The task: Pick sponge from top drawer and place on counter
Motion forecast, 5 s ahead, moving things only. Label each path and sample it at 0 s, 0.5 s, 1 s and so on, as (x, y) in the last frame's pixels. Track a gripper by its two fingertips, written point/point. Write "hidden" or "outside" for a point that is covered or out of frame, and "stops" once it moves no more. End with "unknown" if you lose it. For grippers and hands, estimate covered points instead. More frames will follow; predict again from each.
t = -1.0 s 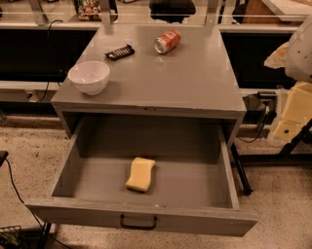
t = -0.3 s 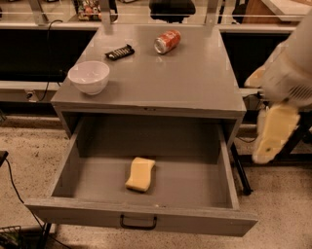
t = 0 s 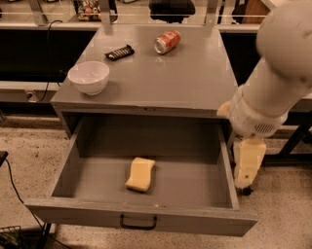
robot gripper: (217, 114)/(240, 187) (210, 125)/(238, 196) (192, 124)/(225, 193) (148, 120)/(198, 175) (133, 123)/(191, 168) (127, 131)/(189, 166) (116, 148)/(180, 163) (119, 152)/(181, 166) (118, 154)/(177, 167) (120, 162)/(175, 172) (123, 169)/(171, 177)

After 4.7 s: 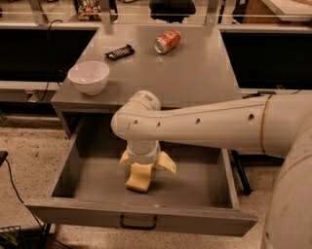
yellow sponge: (140, 174) (140, 174) (140, 174) (138, 175) (137, 171) (142, 145) (146, 119) (156, 89) (165, 75) (171, 73) (175, 81)
robot gripper: (120, 165)/(175, 174) (124, 170)/(169, 178) (125, 172)/(162, 178) (126, 171)/(154, 176) (124, 166)/(151, 172) (128, 142)/(156, 145) (131, 118)/(162, 119) (141, 89)/(173, 90) (151, 75)/(180, 78) (159, 72)/(185, 77) (165, 79)/(189, 86)

